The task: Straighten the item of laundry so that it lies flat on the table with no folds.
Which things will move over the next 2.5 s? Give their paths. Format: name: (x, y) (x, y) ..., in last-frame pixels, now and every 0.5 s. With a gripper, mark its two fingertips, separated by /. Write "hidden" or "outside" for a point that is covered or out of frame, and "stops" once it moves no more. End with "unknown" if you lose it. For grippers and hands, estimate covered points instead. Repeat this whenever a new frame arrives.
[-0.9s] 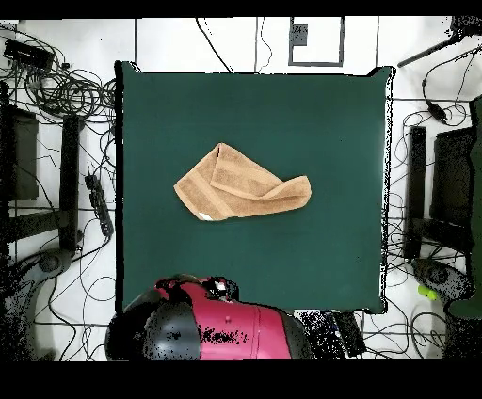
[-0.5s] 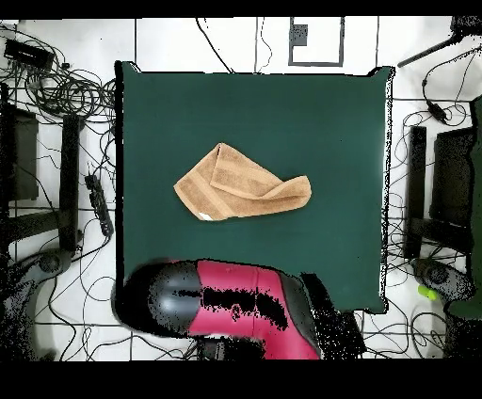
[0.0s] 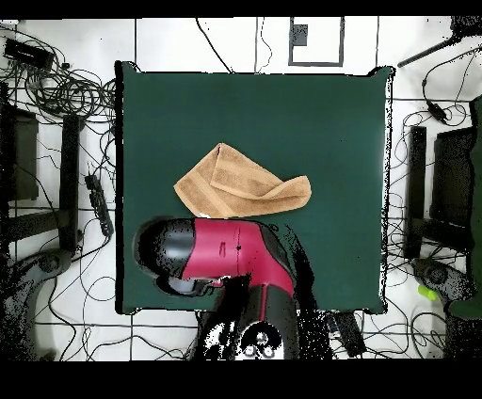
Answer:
gripper: (213, 276)/(213, 276) (211, 279)/(211, 279) (224, 283)/(224, 283) (221, 284)/(221, 284) (212, 291)/(212, 291) (221, 290)/(221, 290)

